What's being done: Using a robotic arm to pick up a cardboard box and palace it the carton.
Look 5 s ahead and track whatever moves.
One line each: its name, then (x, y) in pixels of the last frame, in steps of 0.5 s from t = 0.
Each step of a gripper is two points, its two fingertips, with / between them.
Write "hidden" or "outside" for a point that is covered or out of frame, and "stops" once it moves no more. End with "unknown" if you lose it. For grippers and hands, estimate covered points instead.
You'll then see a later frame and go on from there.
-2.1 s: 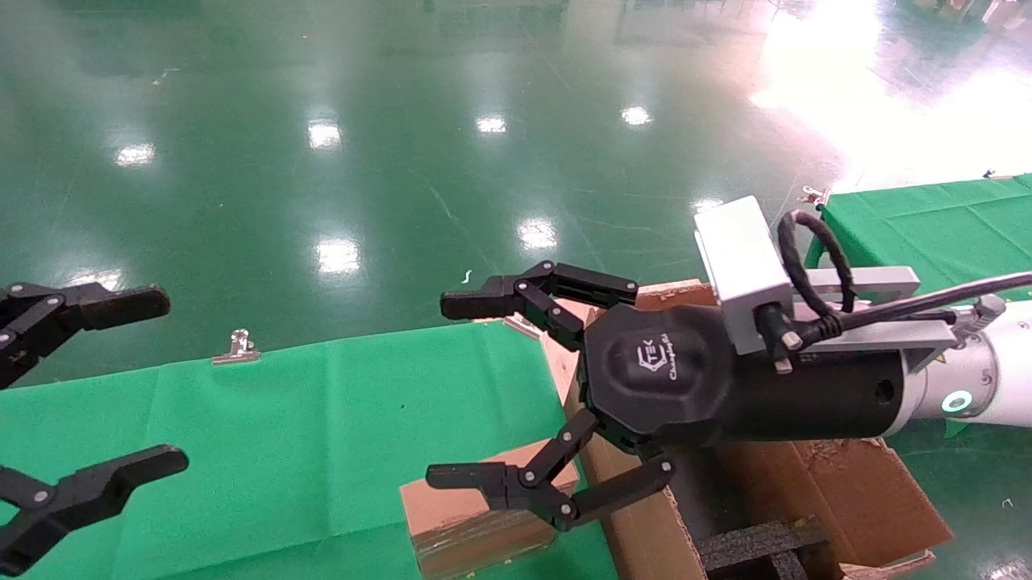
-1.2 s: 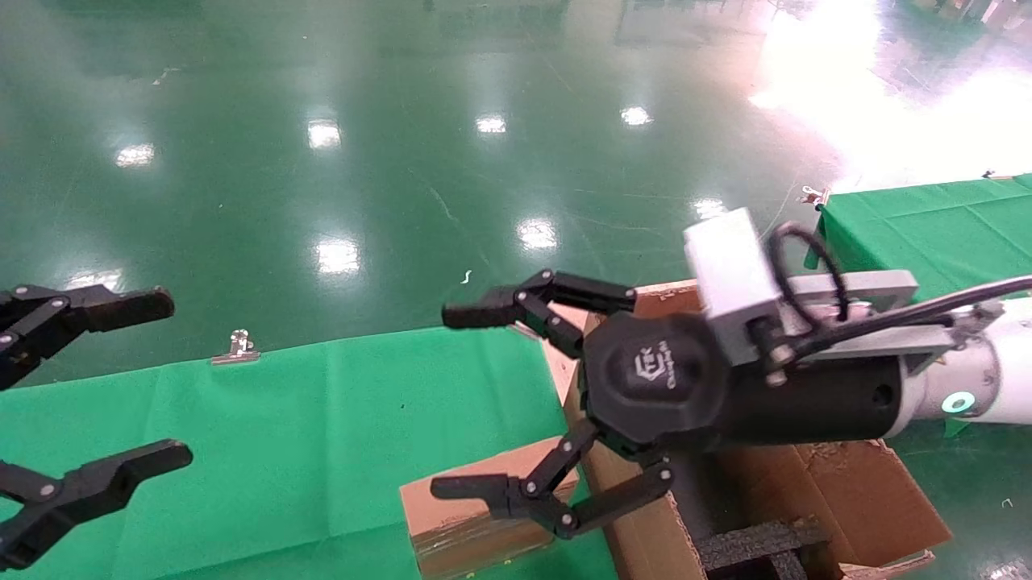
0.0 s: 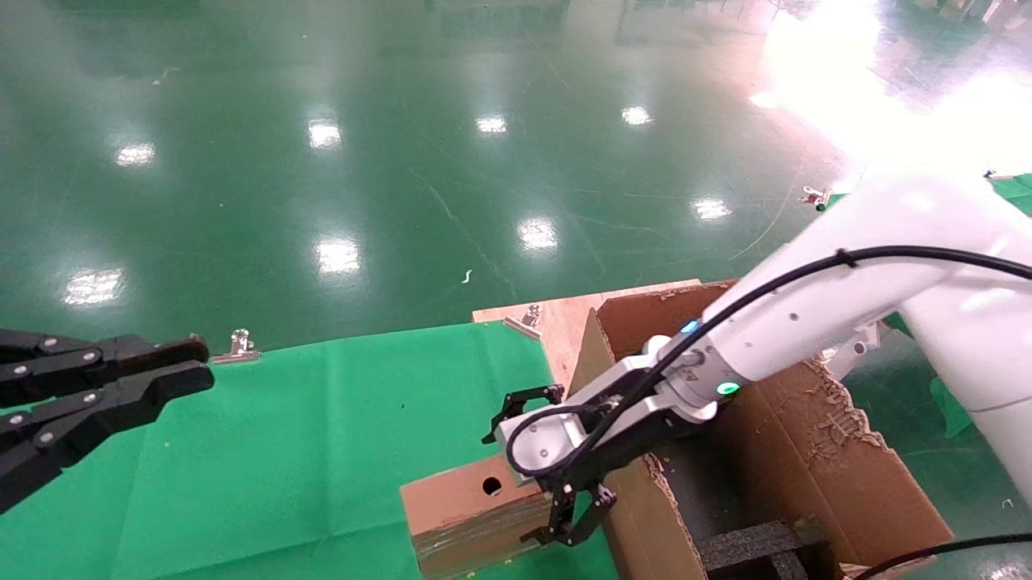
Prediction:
small cardboard box with hole: (492, 511) (492, 511) (492, 512) (495, 493) (506, 380) (516, 267) (621, 248) (724, 294) (790, 329) (802, 345) (812, 359)
robot's left gripper: (75, 409)/(71, 377) (76, 400)/(73, 384) (73, 422)/(66, 366) (54, 461)/(42, 342) (36, 484)/(24, 332) stops
robot's right gripper: (519, 532)/(489, 454) (519, 526)/(485, 454) (514, 523)/(485, 460) (503, 511)/(487, 473) (491, 434)/(482, 410) (530, 293)/(524, 275) (642, 260)/(639, 243) (787, 304)/(787, 289) (810, 322)/(811, 309) (809, 336)/(816, 328) (820, 339)/(828, 335)

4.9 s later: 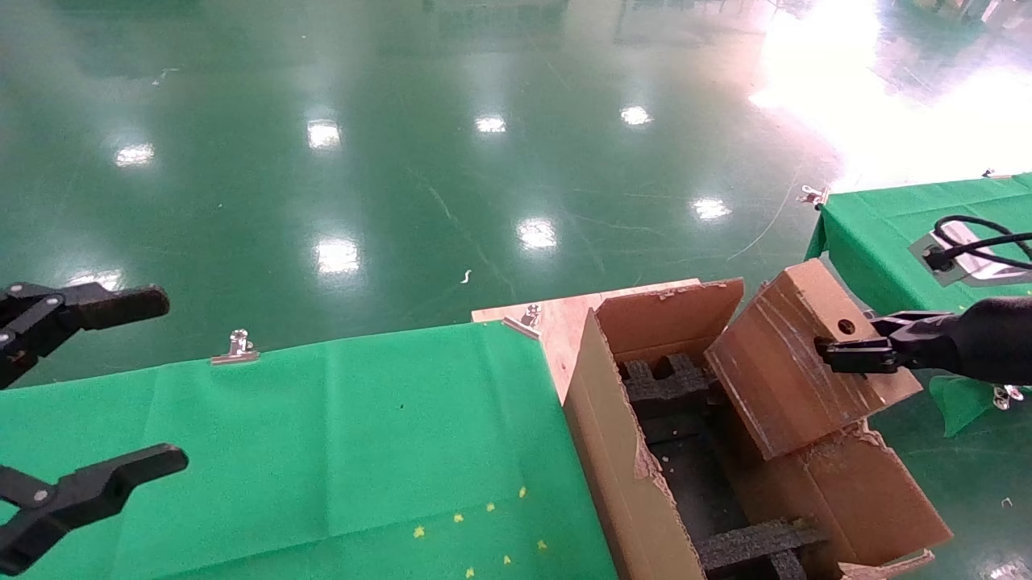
small cardboard box with hole: (811, 358) (816, 364) (819, 408) (801, 421) (784, 433) (772, 440) (765, 447) (761, 449) (760, 450) (761, 453) (746, 464)
robot's right gripper: (818, 340)/(826, 335) (828, 351)/(837, 348) (827, 388)/(835, 385) (804, 400)/(813, 397) (783, 412)/(790, 409) (764, 423)/(771, 420) (757, 439)/(764, 436) (753, 443)/(760, 440) (752, 442)/(764, 436) (754, 433)/(781, 420) (719, 357)/(758, 339)

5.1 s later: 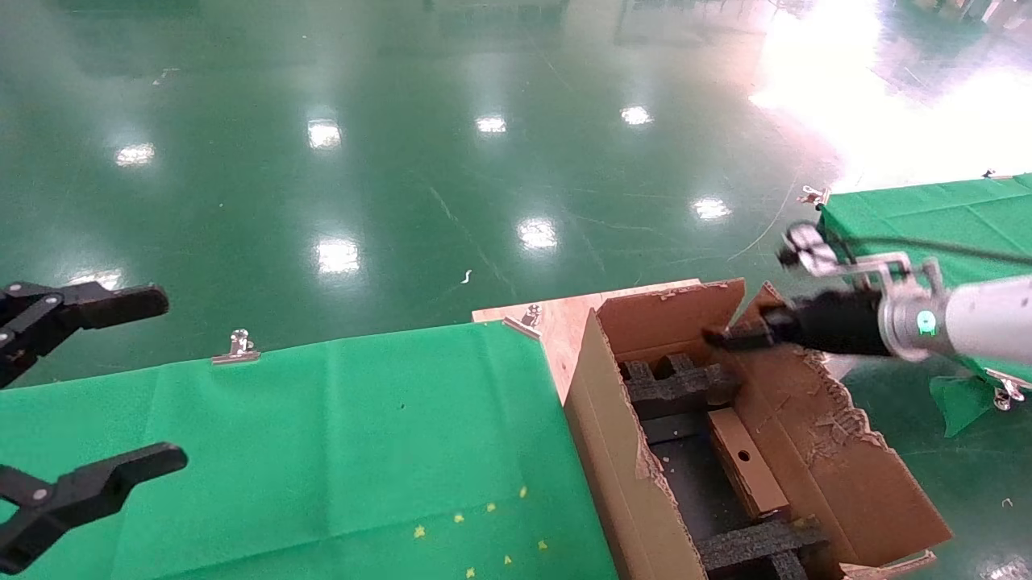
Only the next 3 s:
robot's right gripper: (702, 336)/(742, 316) (613, 290)/(649, 265) (587, 295)/(622, 267) (528, 316)/(558, 274) (480, 347)/(505, 282) (450, 397)/(467, 297) (444, 460)/(451, 322)

